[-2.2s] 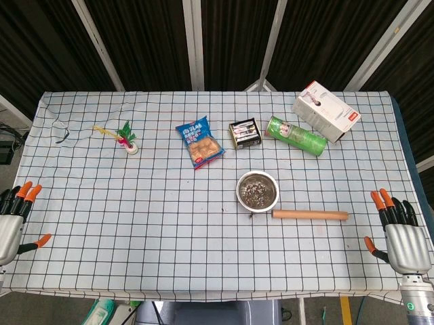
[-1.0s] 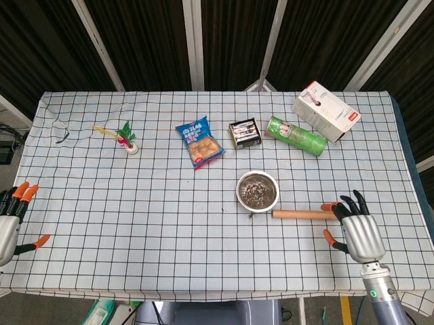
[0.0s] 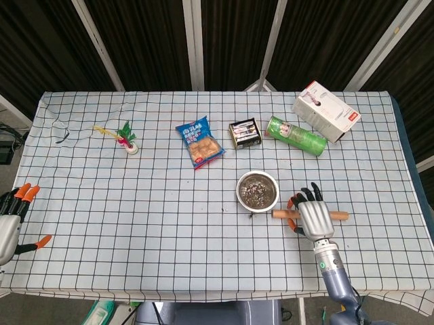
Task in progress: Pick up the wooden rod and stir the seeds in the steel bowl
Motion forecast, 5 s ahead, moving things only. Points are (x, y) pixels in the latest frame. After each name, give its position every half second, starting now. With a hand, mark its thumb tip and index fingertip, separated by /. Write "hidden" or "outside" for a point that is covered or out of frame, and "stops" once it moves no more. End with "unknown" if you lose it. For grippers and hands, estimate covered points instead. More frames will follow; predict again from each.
wooden rod: (310, 215) (310, 215) (310, 215) (309, 216) (310, 221) (314, 218) (307, 191) (299, 173) (285, 165) (273, 170) (262, 177)
right robot hand: (289, 220)/(288, 207) (287, 221)/(286, 207) (285, 221)/(284, 209) (284, 222)/(284, 211) (283, 223)/(285, 212) (290, 218)/(291, 208) (300, 185)/(307, 175) (300, 164)/(310, 155) (290, 157)/(301, 148) (277, 163)/(287, 154) (264, 171)/(275, 162)

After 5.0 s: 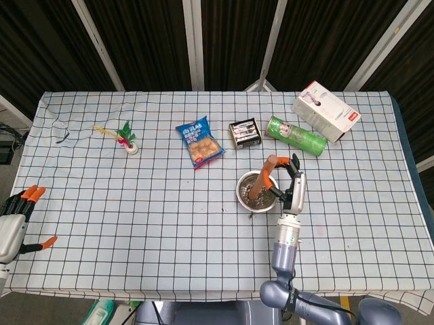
wooden rod: (262, 177) (262, 179) (265, 175) (268, 177) (269, 176) (269, 179) (275, 167) (315, 174) (337, 207) (336, 226) (325, 213)
right robot hand: (264, 171)/(275, 162) (262, 173)/(273, 165) (267, 169)/(277, 160) (268, 171)/(279, 163) (269, 170)/(279, 162) (269, 173)/(279, 165) (275, 162)/(287, 152) (307, 171)/(315, 160) (320, 208)/(319, 196) (314, 232)/(311, 218) (311, 234)/(300, 205)

